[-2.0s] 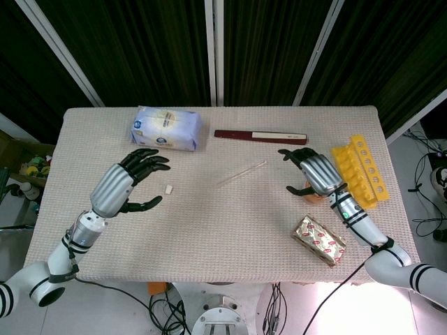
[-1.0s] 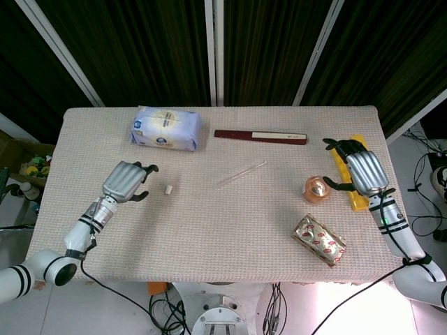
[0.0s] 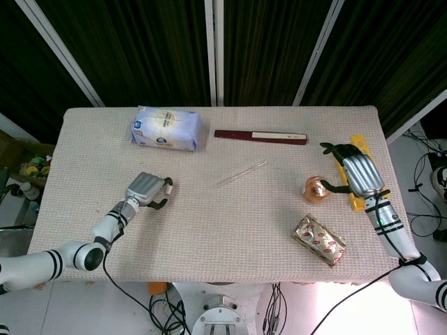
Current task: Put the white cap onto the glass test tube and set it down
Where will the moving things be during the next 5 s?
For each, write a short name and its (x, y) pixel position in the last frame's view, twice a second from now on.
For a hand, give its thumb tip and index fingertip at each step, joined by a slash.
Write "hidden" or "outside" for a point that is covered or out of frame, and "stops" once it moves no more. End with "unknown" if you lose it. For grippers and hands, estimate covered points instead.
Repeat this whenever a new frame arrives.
small white cap: (168, 189) (166, 194) (163, 196) (163, 195) (163, 195) (163, 194) (163, 194) (163, 194) (161, 198) (156, 198) (153, 198)
left robot hand: (166, 200)/(171, 184) (165, 204)/(168, 189) (161, 206)/(163, 192) (163, 200)/(165, 185) (164, 198)/(165, 186) (165, 198)/(165, 189) (166, 198)/(164, 190) (166, 198)/(164, 190) (163, 202)/(161, 193) (156, 202)/(155, 193) (154, 202)/(153, 193)
right robot hand: (321, 181)/(320, 144) (319, 181)/(318, 145) (319, 183)/(318, 146) (321, 182)/(320, 146) (321, 183)/(320, 147) (321, 183)/(320, 147) (321, 184)/(321, 147) (317, 184)/(315, 151) (269, 184)/(256, 161) (245, 181)/(230, 163) (239, 181)/(227, 166)

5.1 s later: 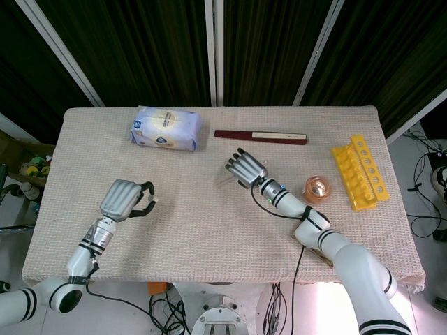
small white cap: (153, 198) (152, 198) (150, 199) (148, 197) (145, 176) (160, 171) (173, 170) (177, 170) stops
clear glass test tube: (242, 173) (242, 173) (242, 172) (240, 169) (238, 163) (228, 172) (215, 179) (210, 181) stops
left robot hand: (154, 202)/(152, 193) (152, 202)/(151, 193) (151, 202)/(149, 194) (149, 200)/(147, 192) (145, 179)/(143, 171) (159, 175)/(158, 166) (172, 174)/(171, 165) (177, 174)/(176, 165) stops
right robot hand: (238, 181)/(226, 166) (237, 180)/(225, 167) (236, 179)/(225, 166) (235, 174)/(226, 162) (229, 169)/(226, 160) (215, 175)/(212, 166) (202, 180)/(200, 171) (198, 181)/(195, 172) (196, 181)/(193, 172) stops

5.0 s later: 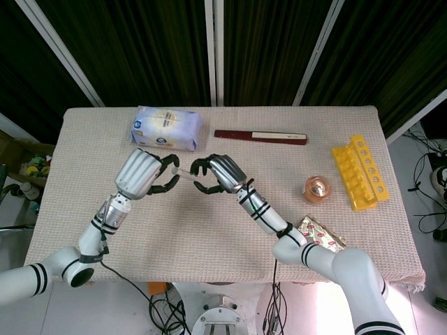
small white cap: (177, 171) (179, 171) (179, 171) (178, 171) (176, 170) (178, 169) (189, 172) (196, 186) (199, 193) stops
clear glass test tube: (206, 181) (207, 181) (207, 181) (206, 181) (205, 180) (208, 177) (219, 174) (224, 181) stops
left robot hand: (178, 175)/(177, 166) (179, 176)/(178, 166) (180, 176)/(180, 166) (180, 175)/(180, 166) (179, 175)/(180, 164) (175, 177)/(178, 157) (158, 178)/(159, 151) (143, 179)/(142, 151) (137, 178)/(133, 151) (82, 176)/(80, 148) (36, 208)/(28, 179)
right robot hand: (194, 182)/(191, 173) (195, 182)/(192, 173) (196, 181)/(193, 172) (195, 181)/(192, 172) (195, 180)/(192, 172) (199, 179)/(197, 171) (212, 177)/(209, 170) (218, 185)/(209, 172) (225, 189)/(212, 174) (277, 167)/(266, 137) (382, 200)/(391, 161)

